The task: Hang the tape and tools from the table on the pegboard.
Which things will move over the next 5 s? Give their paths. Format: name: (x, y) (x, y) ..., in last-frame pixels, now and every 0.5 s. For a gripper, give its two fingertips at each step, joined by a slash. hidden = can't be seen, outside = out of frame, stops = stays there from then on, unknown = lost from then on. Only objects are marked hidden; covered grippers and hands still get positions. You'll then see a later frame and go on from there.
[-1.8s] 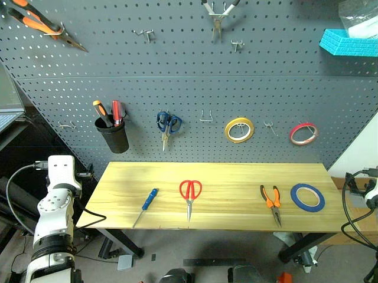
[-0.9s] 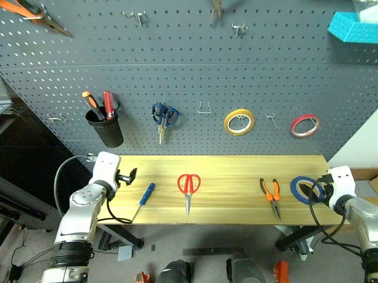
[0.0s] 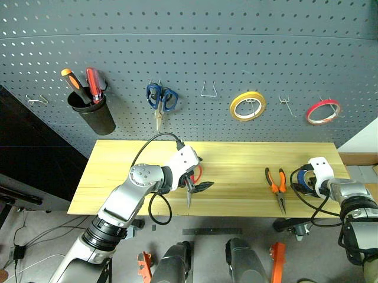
blue tape roll: (314, 181) (315, 182) (320, 152) (296, 119) (275, 106) (258, 107) (255, 106) (253, 106) (252, 107) (255, 108) (264, 110)
orange-handled pliers: (278, 189) (279, 189) (276, 187) (272, 185) (269, 183) (265, 181) (262, 180) (260, 177) (256, 175) (207, 130) (163, 62)
red scissors: (190, 181) (191, 180) (188, 180) (185, 181) (182, 182) (178, 182) (177, 182) (176, 182) (175, 183) (177, 183) (181, 181)
blue screwdriver: (139, 192) (141, 191) (138, 192) (136, 194) (133, 196) (129, 197) (127, 198) (127, 199) (126, 200) (130, 198) (134, 194)
left gripper: (202, 159)/(214, 182) (206, 158)/(217, 182) (206, 144)/(219, 168) (209, 134)/(223, 159) (207, 135)/(220, 160) (204, 143)/(213, 170) (206, 146)/(214, 173) (206, 146)/(214, 172) (188, 142)/(201, 164) (142, 137)/(164, 151) (135, 121)/(160, 133)
right gripper: (294, 186)/(314, 179) (302, 186)/(312, 181) (309, 161)/(314, 159) (290, 131)/(294, 129) (272, 147)/(285, 145) (257, 185)/(280, 181) (254, 183)/(274, 180) (258, 180)/(266, 179) (254, 178)/(260, 177) (207, 137)/(213, 134) (163, 71)/(170, 67)

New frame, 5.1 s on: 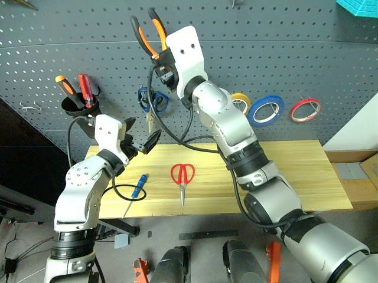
blue tape roll: (266, 111) (268, 111) (266, 110) (264, 110) (262, 111) (261, 111) (260, 111) (258, 110) stops
orange-handled pliers: (155, 48) (178, 63) (194, 80) (196, 86) (194, 87) (193, 87) (192, 86) (191, 86) stops
left gripper: (136, 118)/(161, 130) (147, 108)/(173, 121) (153, 107)/(178, 120) (149, 135)/(172, 138) (156, 176)/(176, 179) (167, 188)/(185, 189) (162, 188)/(180, 187) (151, 186)/(170, 186) (144, 179)/(165, 179) (167, 184)/(186, 184) (171, 191)/(187, 190)
right gripper: (155, 57)/(162, 53) (177, 71)/(184, 68) (191, 87)/(198, 85) (192, 128)/(209, 116) (190, 170)/(206, 150) (190, 180)/(204, 158) (192, 178)/(207, 156) (196, 174)/(211, 152) (200, 177)/(214, 153) (205, 187)/(216, 162) (205, 192)/(217, 167)

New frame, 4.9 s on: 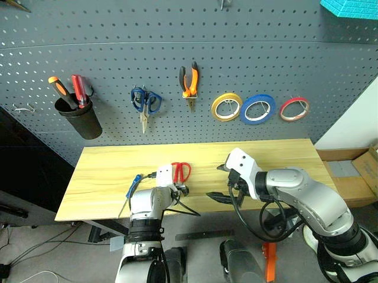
red scissors: (179, 180) (180, 179) (180, 179) (181, 179) (181, 178) (181, 177) (182, 177) (183, 177) (168, 164) (145, 137) (135, 111)
left gripper: (171, 191)/(187, 190) (172, 190)/(184, 189) (174, 188)/(180, 188) (157, 178)/(172, 178) (164, 180)/(183, 179) (175, 183)/(192, 182) (178, 184)/(187, 184) (178, 184)/(183, 184) (161, 170)/(165, 171) (137, 143)/(142, 144) (127, 117)/(133, 118)
right gripper: (206, 193)/(217, 168) (205, 188)/(217, 164) (204, 183)/(217, 160) (206, 178)/(220, 156) (214, 180)/(226, 158) (218, 184)/(230, 162) (218, 183)/(230, 162) (217, 182)/(230, 161) (217, 174)/(231, 153) (208, 159)/(222, 134) (205, 152)/(219, 127)

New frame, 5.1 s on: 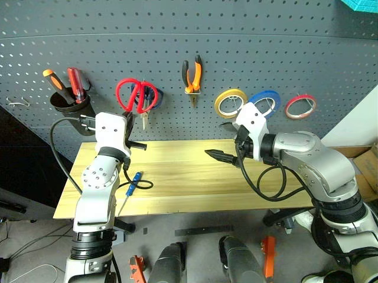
blue tape roll: (262, 106) (262, 106) (260, 106) (257, 105) (253, 104) (253, 105) (257, 108) (257, 109) (256, 110) (254, 112) (251, 116)
orange-handled pliers: (192, 81) (191, 81) (189, 81) (186, 81) (183, 81) (184, 81) (190, 83) (190, 84) (188, 84) (188, 88) (187, 94)
red scissors: (134, 106) (141, 113) (141, 112) (138, 110) (135, 110) (135, 110) (141, 110) (141, 111) (140, 111) (141, 114) (142, 119)
blue screwdriver: (130, 192) (130, 192) (129, 192) (127, 193) (125, 193) (115, 157) (74, 73) (65, 70) (56, 68) (63, 95) (71, 117)
left gripper: (126, 112)/(132, 113) (134, 120)/(140, 121) (130, 159)/(145, 160) (123, 183)/(141, 184) (122, 193)/(127, 195) (112, 155)/(119, 155) (71, 75)/(80, 74) (61, 72)/(70, 70) (53, 70)/(61, 67) (76, 93)/(102, 92) (103, 127)/(138, 128)
right gripper: (204, 151)/(219, 126) (203, 149)/(217, 124) (188, 162)/(204, 139) (176, 172)/(194, 150) (171, 171)/(188, 149) (157, 153)/(173, 120) (152, 143)/(165, 106) (149, 129)/(165, 93) (146, 116)/(165, 81) (173, 128)/(193, 100) (202, 146)/(224, 127)

